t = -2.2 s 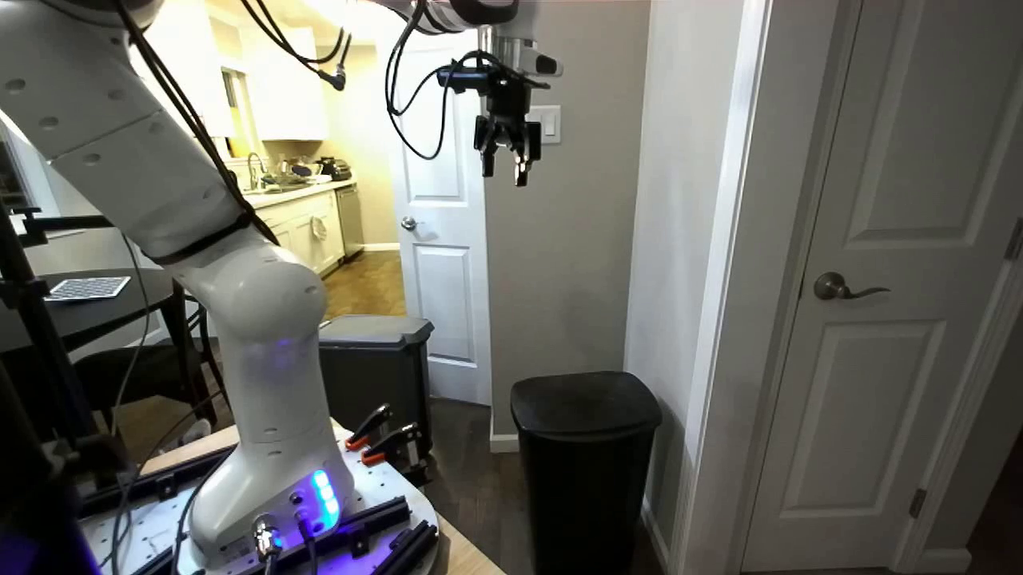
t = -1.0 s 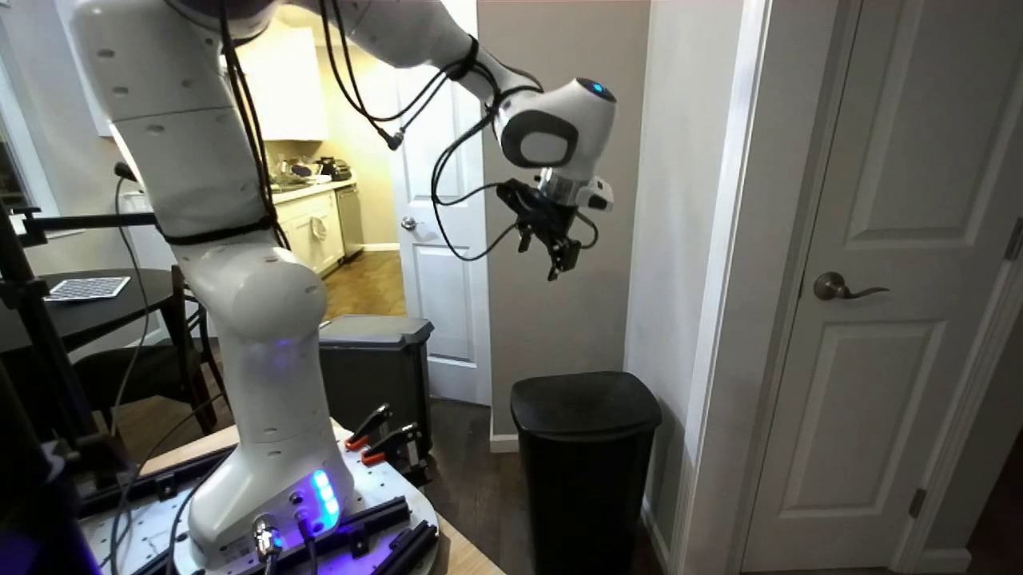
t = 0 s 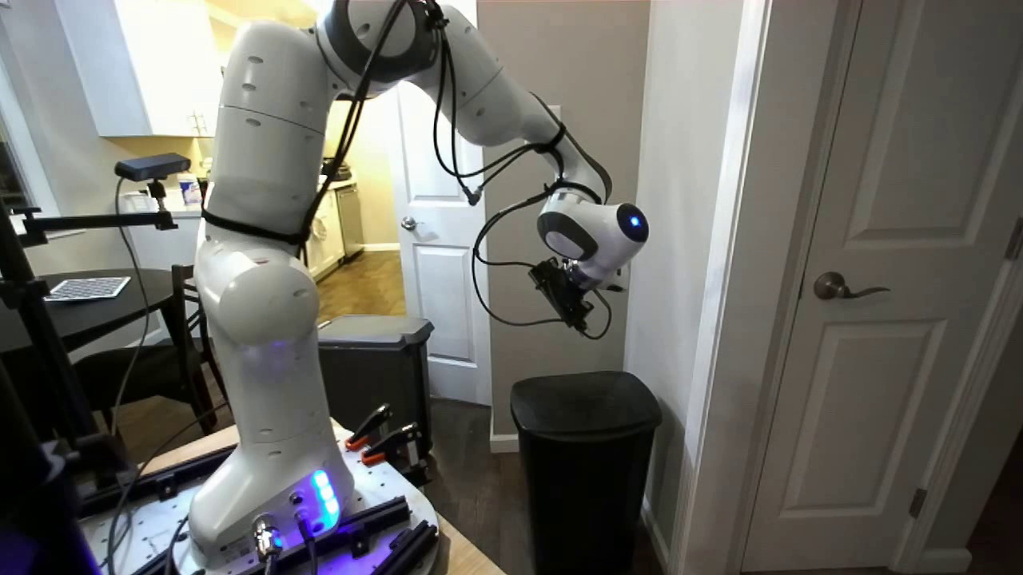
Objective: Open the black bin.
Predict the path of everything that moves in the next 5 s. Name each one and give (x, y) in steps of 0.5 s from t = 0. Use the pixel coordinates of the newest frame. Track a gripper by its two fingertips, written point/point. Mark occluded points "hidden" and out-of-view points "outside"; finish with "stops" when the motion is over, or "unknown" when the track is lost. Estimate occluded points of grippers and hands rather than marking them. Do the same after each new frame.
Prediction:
gripper: (561, 319)/(539, 290) (561, 322)/(539, 292) (585, 351)/(569, 319) (596, 377)/(587, 343) (613, 394)/(608, 359) (614, 394)/(610, 360) (618, 399)/(614, 364) (631, 425)/(629, 389) (626, 446)/(627, 410) (620, 448)/(621, 414) (621, 437)/(619, 403)

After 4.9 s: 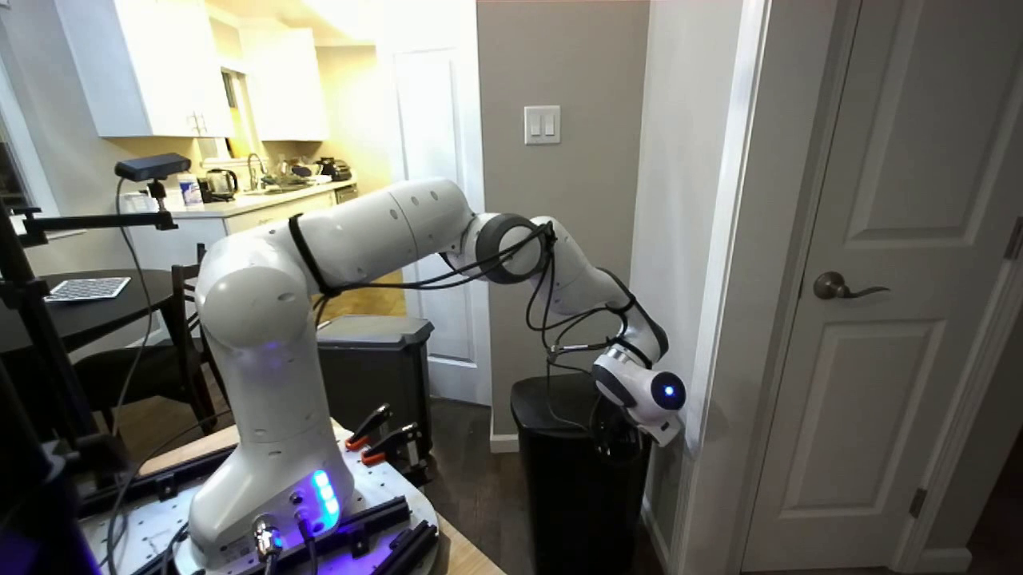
black bin lid: (585, 402) (585, 398) (585, 391) (585, 384) (585, 376) (583, 368) (582, 360) (580, 355) (579, 350) (576, 344) (574, 338)
gripper: (620, 439)/(619, 405) (619, 426)/(616, 392) (617, 412)/(613, 379) (617, 396)/(610, 365) (614, 390)/(604, 360) (616, 368)/(604, 341) (616, 345)/(603, 319) (607, 332)/(593, 310) (603, 323)/(588, 305) (596, 312)/(580, 296) (590, 301)/(574, 286)

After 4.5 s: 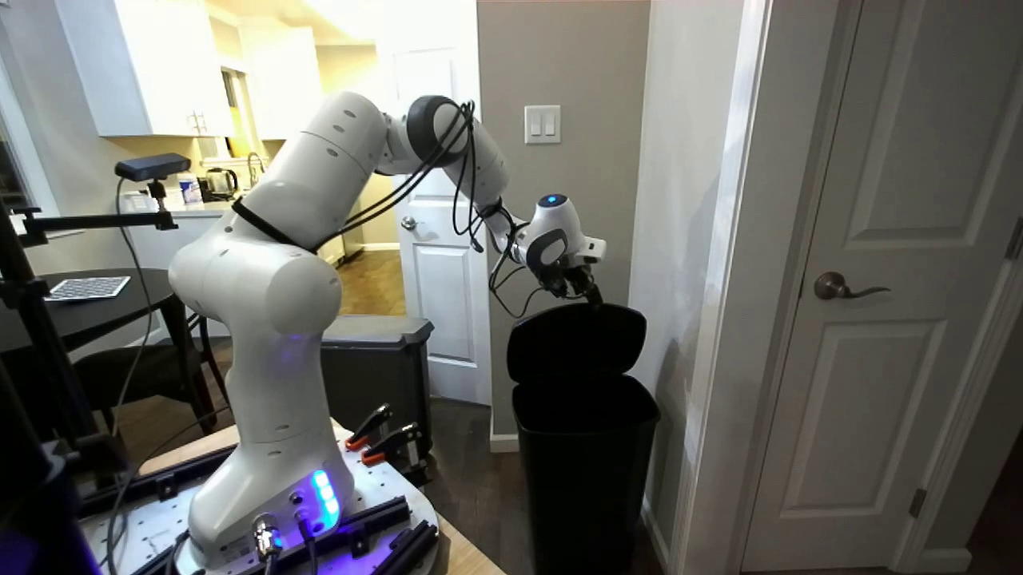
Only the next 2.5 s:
gripper: (596, 311)/(580, 295) (589, 300)/(573, 286) (576, 305)/(561, 290) stops

